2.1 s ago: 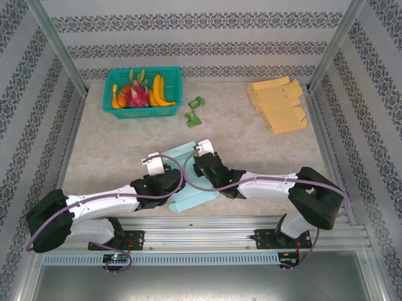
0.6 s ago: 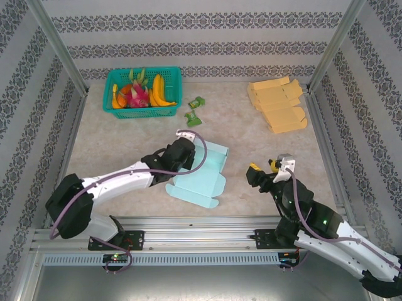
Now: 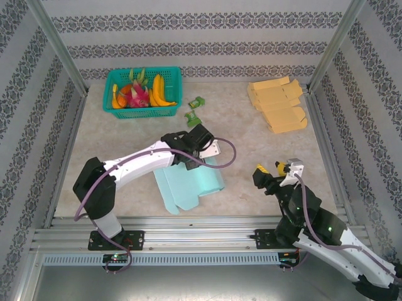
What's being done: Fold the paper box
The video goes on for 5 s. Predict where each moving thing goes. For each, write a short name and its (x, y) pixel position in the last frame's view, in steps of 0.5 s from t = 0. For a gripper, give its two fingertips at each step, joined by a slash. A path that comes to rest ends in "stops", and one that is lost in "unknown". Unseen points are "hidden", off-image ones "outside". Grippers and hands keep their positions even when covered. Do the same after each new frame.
light blue paper box: (187, 181) (174, 165) (182, 160) (182, 160) (182, 160) (182, 160) (182, 160) (182, 160) (183, 158) (187, 155) (189, 157)
robot's left gripper: (197, 155)/(197, 156) (193, 152)/(192, 153) (198, 155)/(196, 157) (204, 149)/(195, 158) (198, 131)/(199, 146) (147, 156)/(161, 159) (139, 172)/(152, 171) (149, 168)/(162, 169) (158, 161)/(163, 162) (166, 160)/(166, 160) (169, 160)/(170, 160)
robot's right gripper: (258, 165)/(275, 163) (263, 166)/(281, 165) (264, 166)/(282, 165) (264, 166)/(282, 165) (256, 166)/(275, 164) (211, 156)/(228, 145) (193, 145)/(196, 127) (207, 140)/(210, 125) (208, 139)/(210, 126) (200, 142)/(201, 130) (214, 135)/(215, 121)

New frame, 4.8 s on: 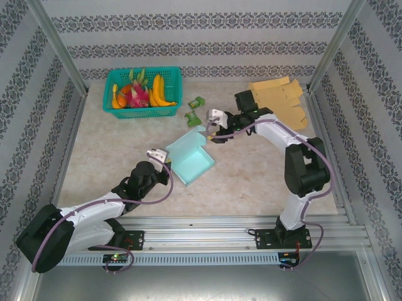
light blue paper box: (188, 157) (190, 159) (190, 160) (183, 163) (178, 170) (178, 171) (178, 169) (178, 169) (179, 169) (184, 169) (188, 170)
robot's left gripper: (168, 160)/(169, 160) (172, 161)/(172, 161) (172, 154)/(172, 154) (170, 147)/(171, 147) (167, 156)/(168, 157) (163, 162)/(165, 162) (150, 167)/(161, 167) (128, 167)/(146, 160) (143, 162)/(165, 156) (145, 169)/(167, 164) (146, 172)/(167, 167)
robot's right gripper: (208, 137)/(209, 125) (210, 142)/(210, 130) (205, 152)/(204, 142) (199, 160)/(199, 152) (195, 174)/(194, 166) (190, 182)/(188, 173) (190, 180)/(188, 172) (190, 180)/(188, 172) (189, 181)/(187, 173) (190, 183)/(187, 173) (178, 160)/(187, 149)

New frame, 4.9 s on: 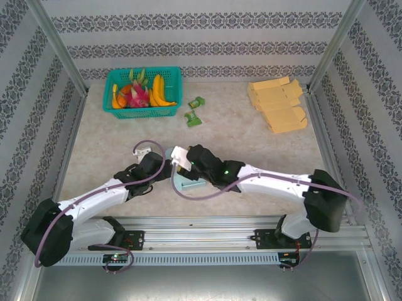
light blue paper box: (188, 169) (188, 171) (187, 172) (187, 176) (187, 180) (187, 181) (189, 180) stops
robot's left gripper: (146, 171)/(167, 165) (147, 174)/(167, 169) (146, 176)/(167, 171) (149, 166)/(167, 161) (161, 168)/(177, 166) (161, 169)/(176, 165) (164, 171)/(179, 167) (162, 171)/(178, 166) (163, 171)/(178, 166) (162, 170)/(182, 165) (166, 175)/(185, 171)
robot's right gripper: (181, 166)/(187, 154) (187, 159)/(199, 152) (191, 168)/(202, 161) (189, 177)/(195, 167) (192, 174)/(199, 165) (204, 169)/(216, 165) (203, 183)/(216, 183) (205, 187)/(218, 188) (201, 182)/(213, 183) (202, 180)/(213, 181) (202, 178)/(213, 179)

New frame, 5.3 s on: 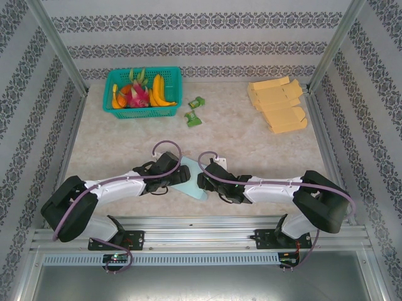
light blue paper box: (191, 177) (192, 176) (195, 175) (196, 174) (196, 174) (196, 174) (196, 173) (197, 172) (196, 171) (198, 168) (201, 164)
robot's left gripper: (167, 178)/(186, 174) (171, 178)/(188, 174) (173, 176)/(190, 171) (173, 175)/(190, 171) (173, 175)/(190, 171) (173, 175)/(190, 171) (173, 175)/(190, 171) (174, 174)/(190, 170) (173, 173)/(190, 169) (175, 171)/(192, 167) (181, 167)/(195, 164)
robot's right gripper: (202, 178)/(213, 178) (202, 177)/(214, 177) (205, 177)/(217, 177) (203, 191)/(214, 190) (199, 191)/(210, 191) (200, 192)/(207, 192) (202, 192)/(208, 191) (202, 191)/(208, 190) (202, 190)/(207, 188) (206, 186)/(211, 183) (211, 180)/(216, 177)

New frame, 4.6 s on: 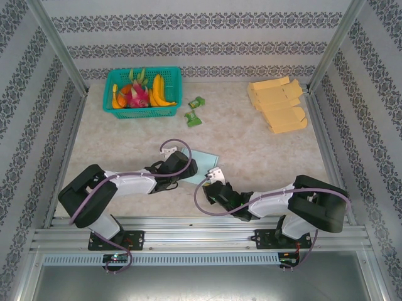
light blue paper box: (199, 167) (202, 164) (203, 161) (203, 159) (204, 159) (205, 159) (204, 153) (202, 156) (200, 160) stops
robot's left gripper: (176, 171)/(192, 167) (182, 166)/(196, 163) (183, 165)/(197, 162) (184, 163)/(198, 161) (185, 163)/(199, 161) (186, 162)/(199, 160) (186, 160)/(198, 158) (183, 173)/(199, 171) (172, 152)/(188, 149) (189, 151)/(202, 150) (195, 150)/(208, 151)
robot's right gripper: (207, 184)/(212, 182) (211, 180)/(216, 177) (215, 173)/(221, 171) (216, 166)/(222, 164) (219, 165)/(226, 164) (219, 172)/(225, 171) (219, 161)/(225, 161) (225, 154)/(230, 155) (224, 161)/(224, 161) (218, 160)/(218, 160) (217, 160)/(217, 160)

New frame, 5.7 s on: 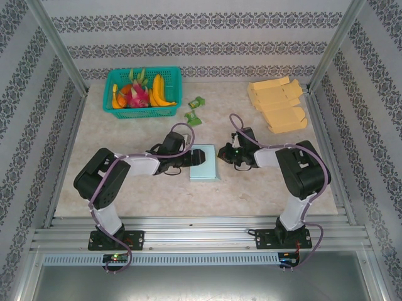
robot's left gripper: (190, 160)/(204, 158) (182, 161)/(196, 158) (184, 172)/(198, 170) (189, 176)/(204, 174) (192, 174)/(207, 172) (192, 174)/(207, 172) (186, 162)/(202, 160) (194, 150)/(209, 149) (200, 149)/(214, 148) (203, 144)/(217, 143) (193, 142)/(209, 141)
robot's right gripper: (218, 156)/(218, 156) (225, 168)/(225, 168) (222, 178)/(222, 178) (219, 179)/(219, 179) (215, 179)/(215, 179) (217, 179)/(217, 179) (227, 167)/(227, 167) (224, 156)/(224, 156) (222, 154)/(222, 154) (222, 154)/(222, 154) (230, 150)/(234, 152)

